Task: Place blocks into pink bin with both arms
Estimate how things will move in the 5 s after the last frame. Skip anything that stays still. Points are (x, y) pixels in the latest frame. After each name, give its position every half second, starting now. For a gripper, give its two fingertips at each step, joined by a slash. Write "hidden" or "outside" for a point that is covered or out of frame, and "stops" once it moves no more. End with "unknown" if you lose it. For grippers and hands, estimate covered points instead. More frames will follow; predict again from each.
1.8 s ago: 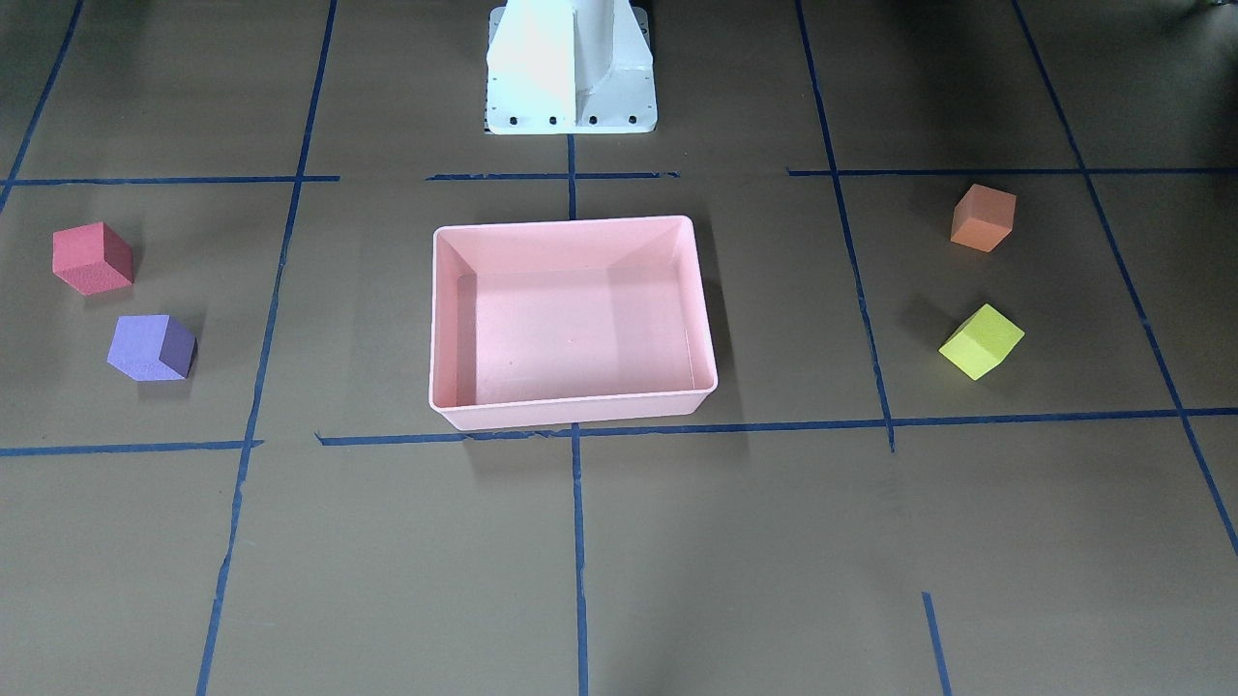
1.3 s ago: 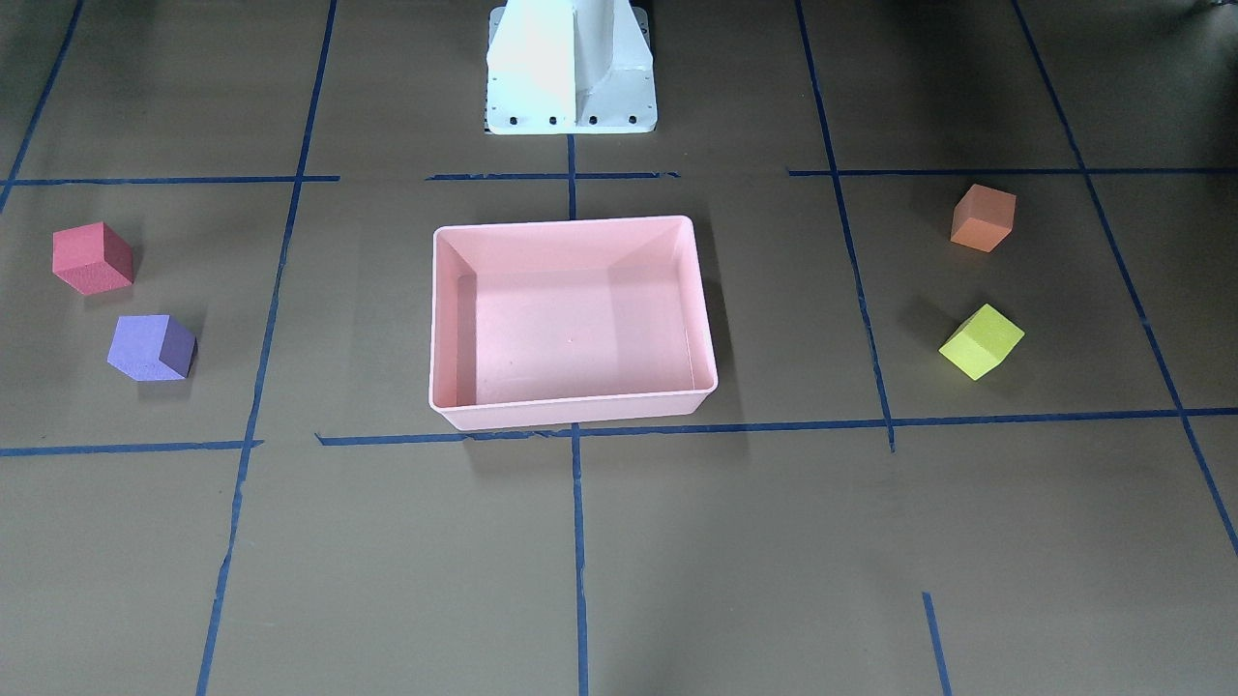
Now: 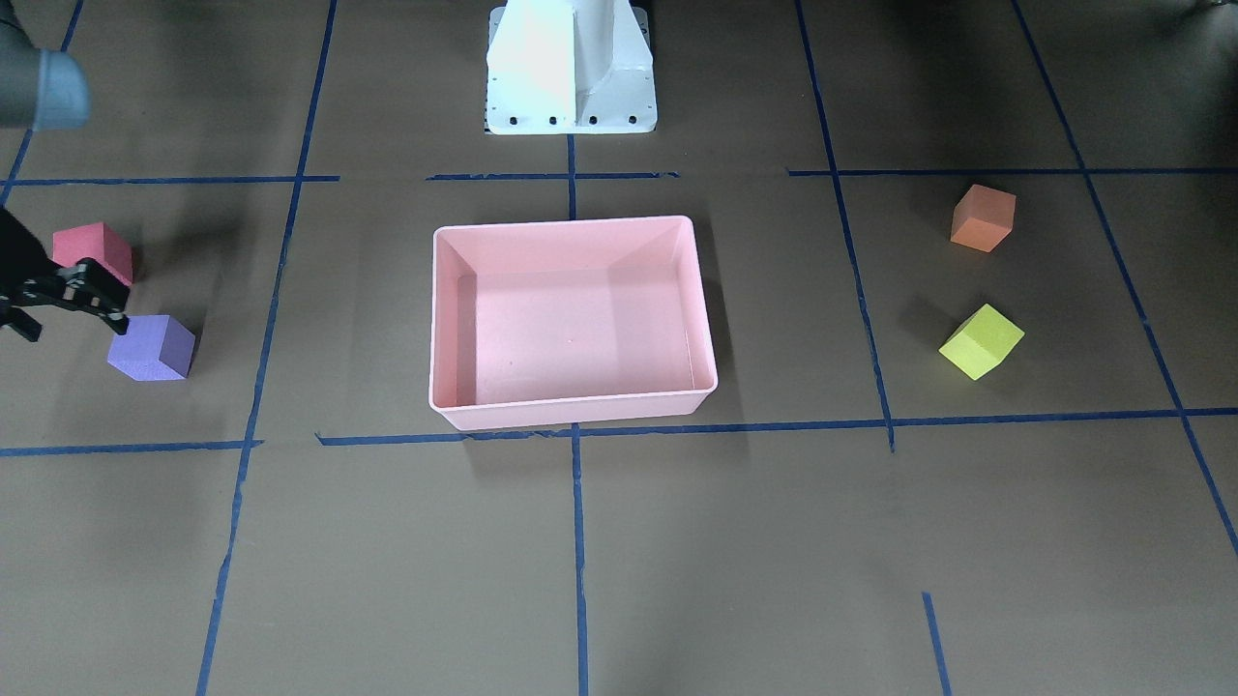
purple block: (151, 348) (150, 348) (149, 348) (172, 340) (244, 316) (429, 255) (535, 257) (560, 286) (551, 304) stops
robot's left gripper: outside outside outside outside outside outside outside outside (1221, 321)/(1140, 289) (1100, 337)/(1030, 299) (1043, 351)/(982, 309)
robot's right gripper: (119, 329)/(37, 335) (167, 336)/(90, 341) (174, 346)/(105, 352) (184, 339)/(136, 345) (272, 311)/(220, 316) (456, 260)/(405, 260) (588, 242)/(539, 236) (602, 235)/(525, 227) (486, 268)/(399, 269) (312, 295)/(212, 309) (169, 297)/(61, 320)

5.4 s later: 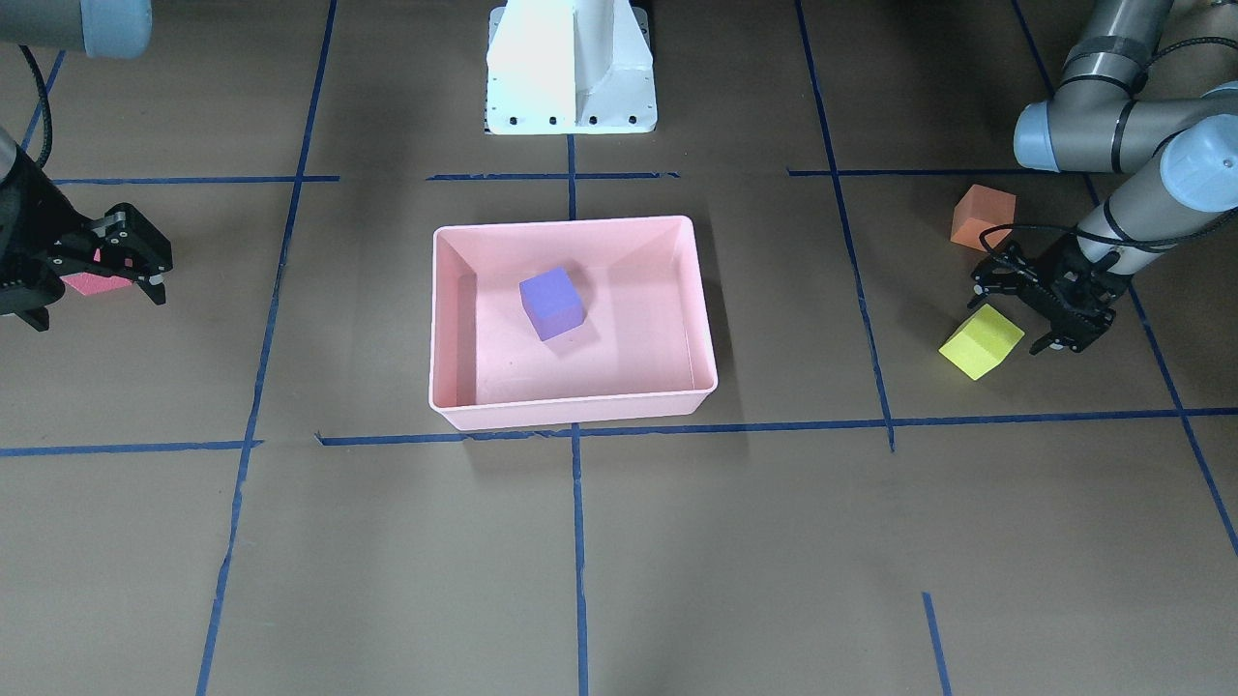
yellow block: (981, 340) (977, 340) (969, 342) (952, 347) (935, 352) (817, 317) (708, 298) (652, 311) stops
robot's left gripper: (1030, 353)/(972, 311) (1024, 358)/(967, 319) (991, 353)/(940, 318) (976, 350)/(942, 328) (948, 362)/(911, 343) (854, 340)/(809, 330) (714, 284)/(665, 281) (700, 268)/(625, 264) stops
robot's right gripper: (156, 297)/(48, 320) (155, 297)/(46, 320) (152, 298)/(43, 320) (147, 297)/(38, 320) (94, 291)/outside (39, 270)/outside (13, 247)/outside (36, 234)/outside (104, 239)/(27, 259) (108, 248)/(34, 266) (110, 253)/(52, 268)

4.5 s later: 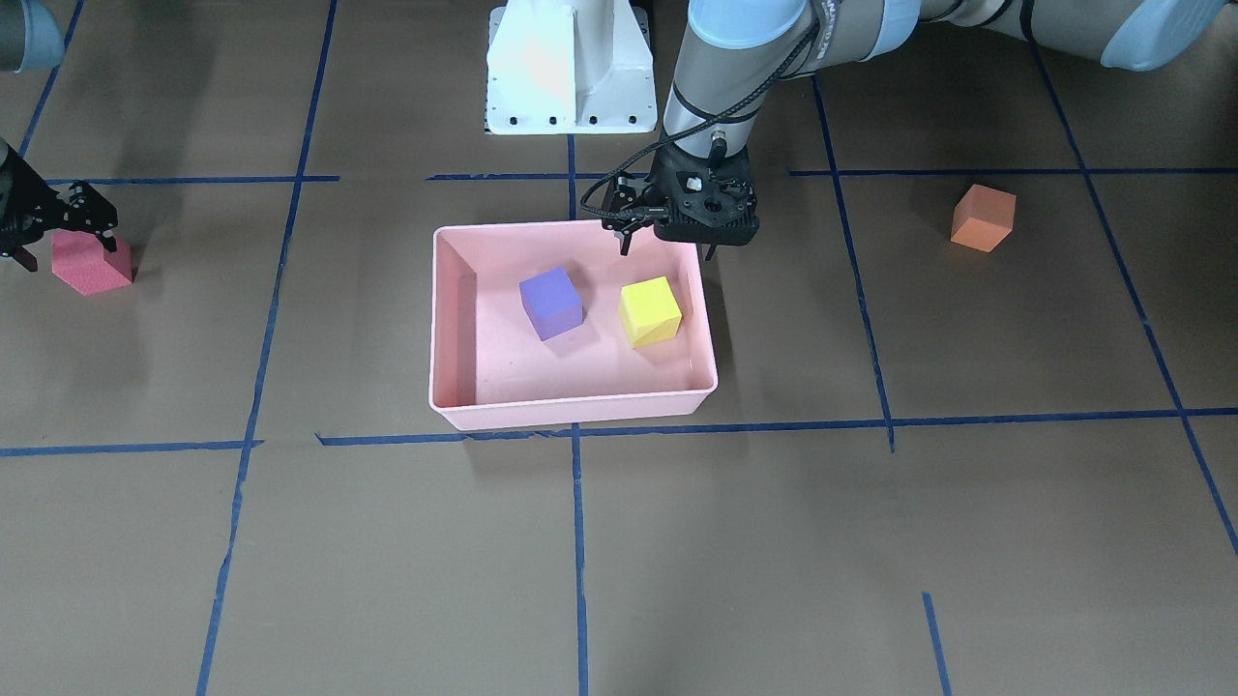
red block: (93, 257) (102, 257) (110, 257) (190, 272) (299, 302) (408, 332) (517, 362) stops
robot's left gripper: (698, 263)/(622, 259) (700, 263)/(624, 259) (718, 259)/(642, 253) (794, 242)/(719, 225) (918, 244)/(842, 219) (986, 241)/(913, 213) (1021, 223)/(952, 195) (1051, 216)/(985, 193) (1039, 224)/(976, 208) (1018, 221)/(958, 205) (1002, 233)/(946, 217)
robot's right gripper: (108, 248)/(35, 266) (110, 254)/(54, 268) (136, 251)/(90, 264) (215, 264)/(165, 275) (356, 256)/(302, 261) (469, 274)/(412, 273) (494, 273)/(412, 271) (458, 286)/(374, 287) (438, 284)/(353, 286) (427, 284)/(344, 285) (416, 281)/(332, 284)

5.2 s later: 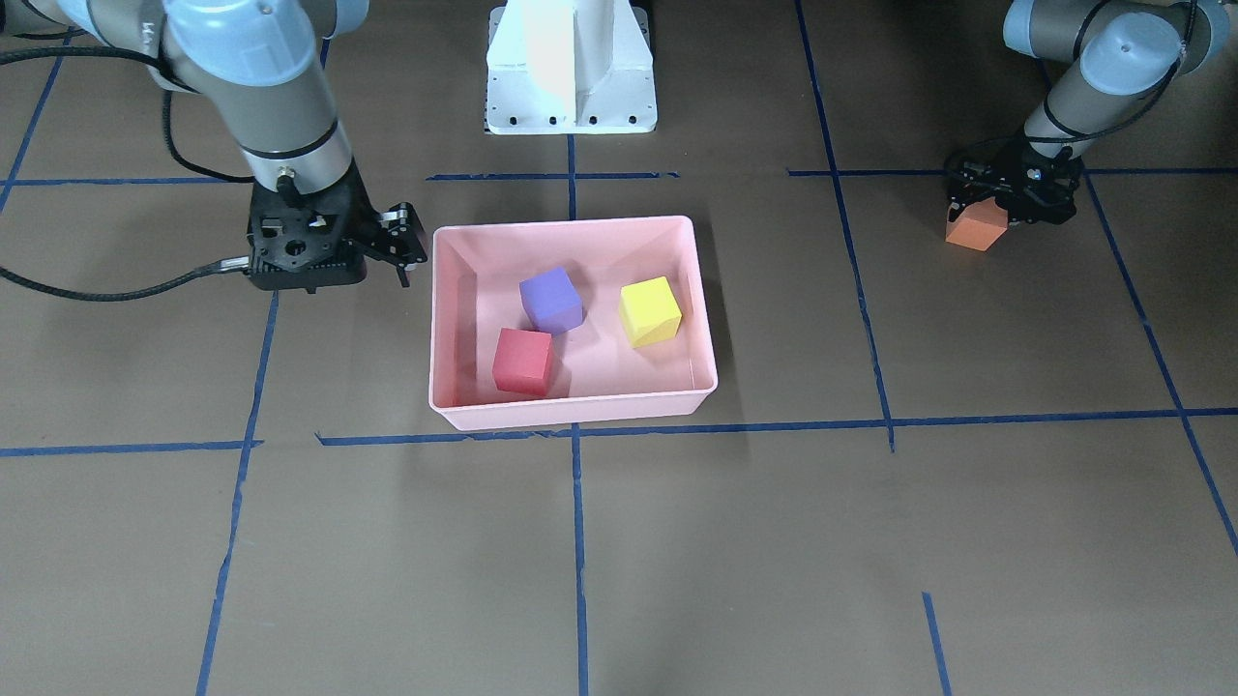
orange block: (977, 218) (960, 213) (876, 224) (773, 242) (654, 282) (606, 334) (589, 373) stops
robot's left gripper: (989, 235)/(948, 223) (969, 228)/(934, 216) (913, 248)/(876, 237) (795, 243)/(751, 238) (652, 288)/(605, 288) (650, 298)/(572, 299) (757, 308)/(680, 299) (1011, 337)/(928, 317) outside/(1196, 252) outside outside
robot's right gripper: (399, 283)/(313, 289) (267, 304)/(172, 321) (74, 301)/outside outside outside outside outside outside outside stops

